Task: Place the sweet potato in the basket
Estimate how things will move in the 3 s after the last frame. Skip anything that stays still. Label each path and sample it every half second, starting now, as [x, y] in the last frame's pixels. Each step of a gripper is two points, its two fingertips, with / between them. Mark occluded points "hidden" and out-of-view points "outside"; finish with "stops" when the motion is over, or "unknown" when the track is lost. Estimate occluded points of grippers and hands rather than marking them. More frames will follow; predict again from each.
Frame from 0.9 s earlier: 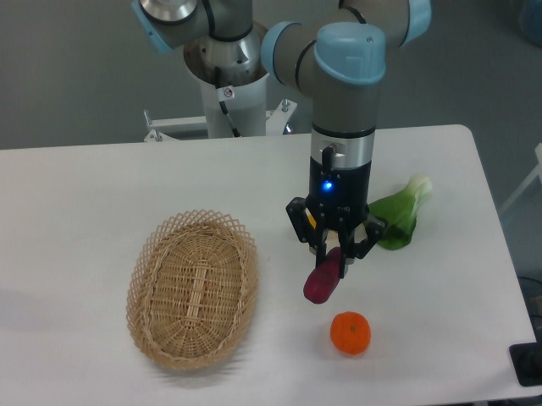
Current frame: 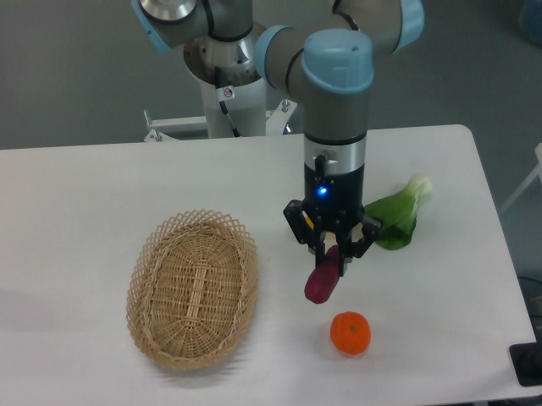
purple sweet potato: [324, 276] [269, 294] [211, 305] [199, 304] stops
black robot gripper: [320, 270]/[342, 276] [264, 285]/[285, 291] [206, 298]/[224, 304] [194, 294]/[213, 301] [208, 293]/[238, 303] [221, 291]/[263, 304] [232, 289]/[282, 305]

